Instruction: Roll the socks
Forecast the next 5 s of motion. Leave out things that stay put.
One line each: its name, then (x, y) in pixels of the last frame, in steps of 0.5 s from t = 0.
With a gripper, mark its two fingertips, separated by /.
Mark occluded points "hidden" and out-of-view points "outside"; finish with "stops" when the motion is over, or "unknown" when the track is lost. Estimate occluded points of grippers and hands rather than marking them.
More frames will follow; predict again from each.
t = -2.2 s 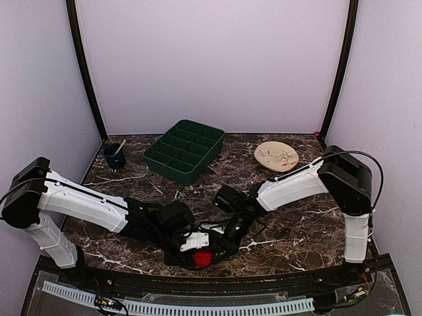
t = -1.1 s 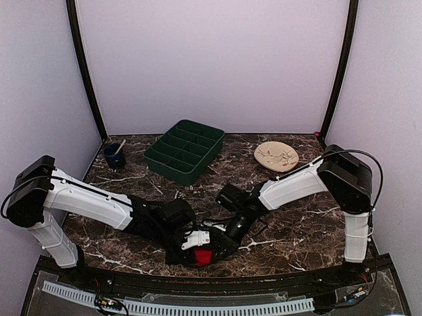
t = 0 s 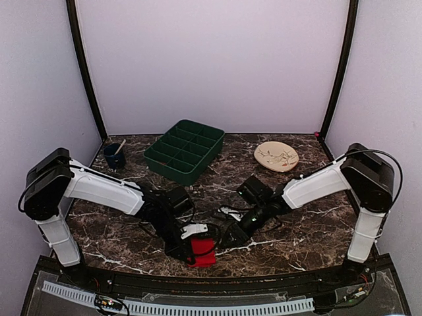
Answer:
robot's left gripper: (193, 262)/(193, 263) (194, 265)/(194, 266) (193, 267)/(193, 268) (193, 267)/(193, 268) (193, 268)/(193, 269) (192, 269)/(192, 270) (192, 269)/(192, 270) (192, 269)/(192, 270) (186, 262)/(188, 264) (183, 256)/(185, 258) (179, 246)/(181, 249)
robot's right gripper: (221, 247)/(224, 244) (224, 249)/(226, 244) (218, 262)/(220, 254) (212, 268)/(213, 260) (211, 269)/(212, 261) (211, 272)/(212, 263) (210, 272)/(210, 265) (210, 270)/(210, 269) (207, 268)/(207, 267) (207, 264)/(207, 264) (208, 263)/(208, 263)

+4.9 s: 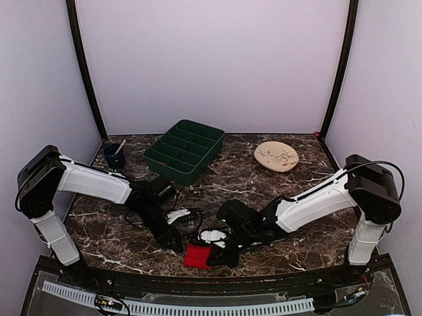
robot's left gripper: (179, 248)/(181, 251) (178, 235)/(181, 238) (183, 239)/(185, 245) (187, 247)/(188, 256) (194, 258)/(193, 268) (195, 258)/(194, 268) (195, 259)/(195, 268) (198, 261)/(197, 268) stops
robot's right gripper: (208, 263)/(208, 263) (209, 263)/(210, 263) (210, 263)/(210, 263) (212, 264)/(213, 264) (213, 264)/(213, 264) (213, 264)/(213, 264) (213, 264)/(213, 264) (213, 265)/(213, 264) (213, 264)/(213, 264) (215, 261)/(216, 260) (221, 252)/(223, 251)

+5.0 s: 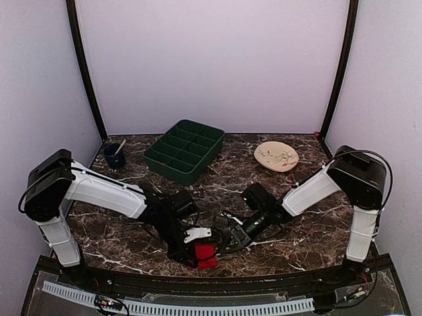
red socks: (204, 253) (202, 252) (202, 253) (201, 254) (200, 256) (199, 257) (199, 256) (198, 254) (200, 248) (203, 245) (204, 244)
robot's left gripper: (195, 263)/(196, 266) (196, 264)/(197, 266) (196, 264)/(196, 266) (196, 266)/(196, 267) (195, 267)/(195, 268) (195, 268)/(195, 268) (194, 268)/(194, 269) (192, 259)/(193, 261) (188, 248)/(190, 250) (184, 234)/(187, 238) (181, 223)/(184, 229)
robot's right gripper: (221, 252)/(223, 252) (227, 247)/(230, 244) (223, 257)/(225, 251) (213, 264)/(215, 257) (211, 266)/(213, 258) (210, 268)/(211, 262) (209, 267)/(209, 266) (208, 264)/(208, 263) (210, 258)/(210, 257) (213, 255)/(213, 255) (213, 256)/(213, 255)

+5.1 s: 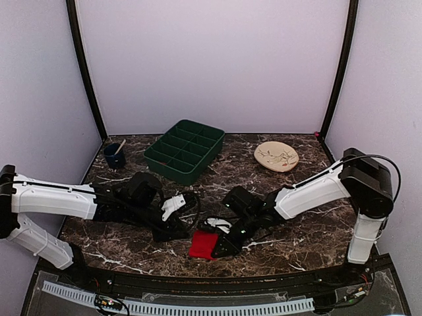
robot's left gripper: (185, 228)/(187, 235) (191, 239)/(193, 248) (196, 244)/(197, 254) (196, 251)/(196, 261) (196, 252)/(197, 262) (198, 254)/(198, 261) (200, 257)/(200, 261) (199, 257)/(199, 259) (197, 256)/(197, 258) (198, 257)/(198, 259) (197, 260)/(198, 261)
robot's right gripper: (213, 256)/(213, 255) (215, 256)/(215, 256) (215, 258)/(215, 257) (214, 258)/(215, 258) (214, 259)/(215, 259) (215, 259)/(215, 259) (215, 259)/(217, 258) (218, 255)/(221, 254) (222, 250)/(225, 249) (230, 245)/(233, 242) (222, 258)/(225, 250)

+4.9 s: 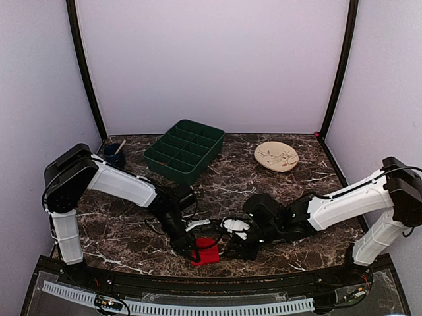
robot's left gripper: (197, 260)/(198, 261) (197, 261)/(198, 262) (197, 263)/(197, 264) (197, 264)/(197, 264) (196, 264)/(196, 265) (194, 262)/(195, 264) (193, 252)/(194, 255) (189, 243)/(191, 246) (184, 228)/(187, 232) (185, 228)/(188, 235) (192, 237)/(195, 246)
robot's right gripper: (224, 256)/(226, 249) (213, 264)/(214, 255) (212, 265)/(214, 255) (212, 264)/(213, 257) (211, 264)/(211, 262) (210, 263)/(210, 262) (211, 256)/(212, 255) (213, 252)/(213, 251) (214, 251)/(214, 250) (215, 250)/(215, 250) (216, 254)/(216, 253)

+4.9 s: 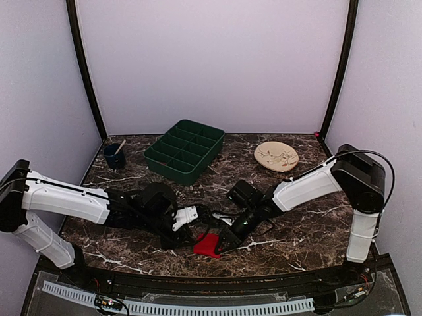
robot's left gripper: (192, 235)/(194, 244) (198, 242)/(199, 252) (199, 250)/(200, 260) (201, 249)/(201, 259) (201, 250)/(201, 260) (203, 253)/(203, 258) (204, 255)/(204, 258) (204, 255)/(204, 257) (203, 253)/(203, 255) (204, 256)/(204, 257) (202, 257)/(202, 258)
robot's right gripper: (216, 253)/(216, 252) (217, 256)/(217, 256) (217, 256)/(217, 256) (217, 256)/(218, 256) (217, 257)/(218, 257) (218, 257)/(218, 257) (218, 257)/(220, 256) (222, 252)/(224, 252) (227, 245)/(231, 245) (232, 242)/(236, 240) (225, 255)/(228, 248)

